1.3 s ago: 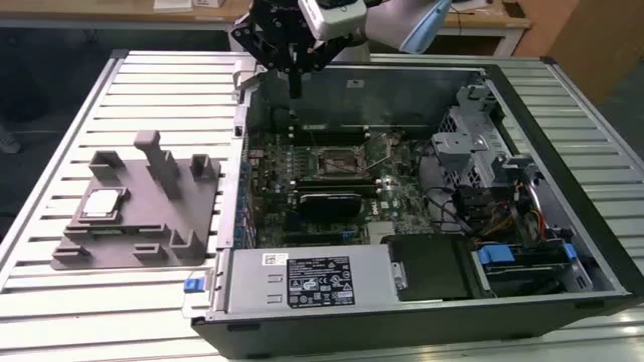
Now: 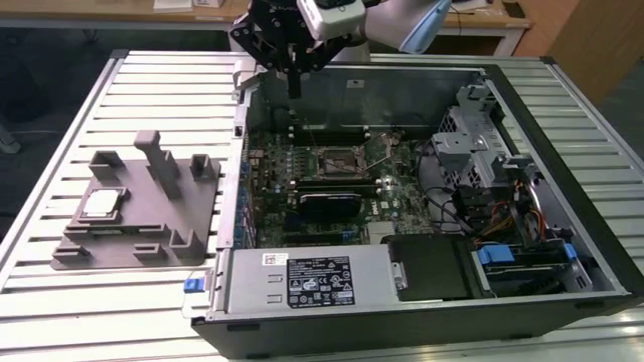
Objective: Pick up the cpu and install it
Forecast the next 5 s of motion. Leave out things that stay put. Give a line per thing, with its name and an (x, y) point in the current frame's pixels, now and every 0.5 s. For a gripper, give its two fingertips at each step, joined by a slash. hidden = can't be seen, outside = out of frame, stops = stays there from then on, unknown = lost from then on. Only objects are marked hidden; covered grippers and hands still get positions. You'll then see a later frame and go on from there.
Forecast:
gripper: (297, 102)/(296, 102) (292, 102)/(292, 102) (288, 102)/(287, 102) (284, 102)/(283, 102) (280, 102)/(279, 102) (275, 102)/(275, 102) (270, 102)/(270, 102) (265, 102)/(265, 102) (261, 102)/(260, 102) (256, 102)/(255, 102) (250, 102)/(249, 102)

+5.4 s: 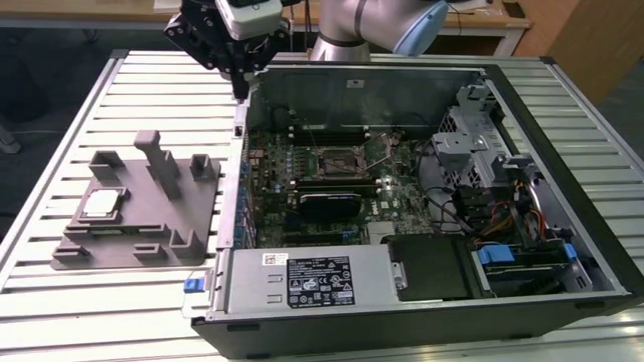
gripper: (246, 102)/(245, 102) (241, 102)/(240, 102) (234, 102)/(234, 102) (229, 102)/(229, 102) (223, 102)/(223, 102) (216, 102)/(215, 102) (210, 103)/(209, 103) (202, 103)/(202, 103) (195, 103)/(194, 103) (187, 103)/(186, 103) (179, 103)/(178, 103)

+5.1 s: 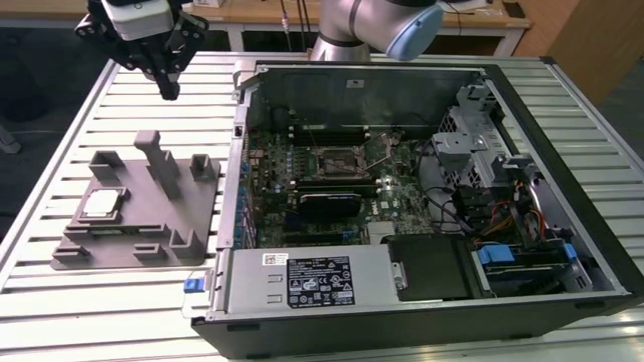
gripper: (177, 103)/(177, 103) (169, 103)/(168, 103) (160, 103)/(160, 103) (154, 106)/(154, 106) (150, 111)/(149, 111) (144, 115)/(143, 115) (138, 118)/(138, 118) (133, 122)/(132, 122) (126, 126)/(126, 126) (119, 130)/(118, 130) (112, 133)/(112, 133)

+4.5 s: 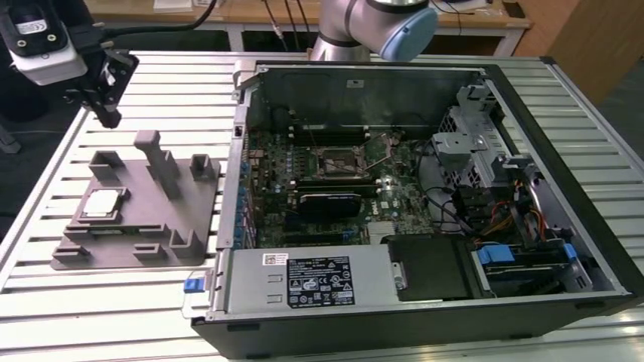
gripper: (119, 130)/(118, 130) (112, 133)/(112, 133) (107, 137)/(106, 137) (103, 140)/(103, 140) (103, 143)/(102, 143) (102, 147)/(102, 147) (102, 150)/(102, 150) stops

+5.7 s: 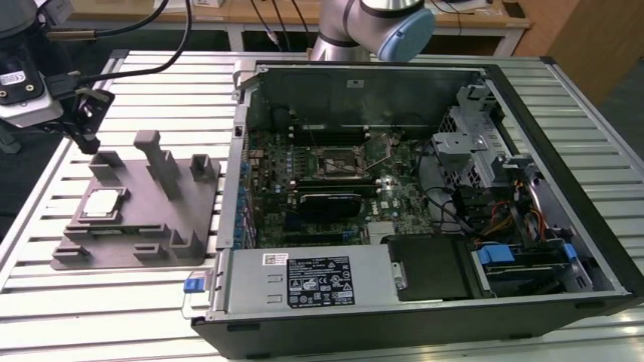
gripper: (98, 154)/(97, 154) (96, 155)/(96, 155) (94, 156)/(94, 156) (94, 158)/(93, 158) (93, 160)/(92, 160) (92, 162)/(92, 162) (93, 164)/(92, 164) (93, 166)/(92, 166) (93, 168)/(92, 168) stops

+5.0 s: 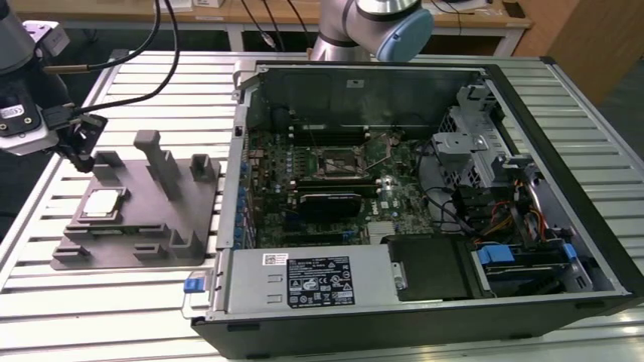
gripper: (93, 172)/(92, 172) (93, 174)/(93, 174) (94, 176)/(94, 176) (95, 178)/(95, 178) (96, 181)/(96, 181) (98, 185)/(97, 185) (99, 189)/(98, 189) (99, 193)/(99, 193) (100, 195)/(100, 195) stops

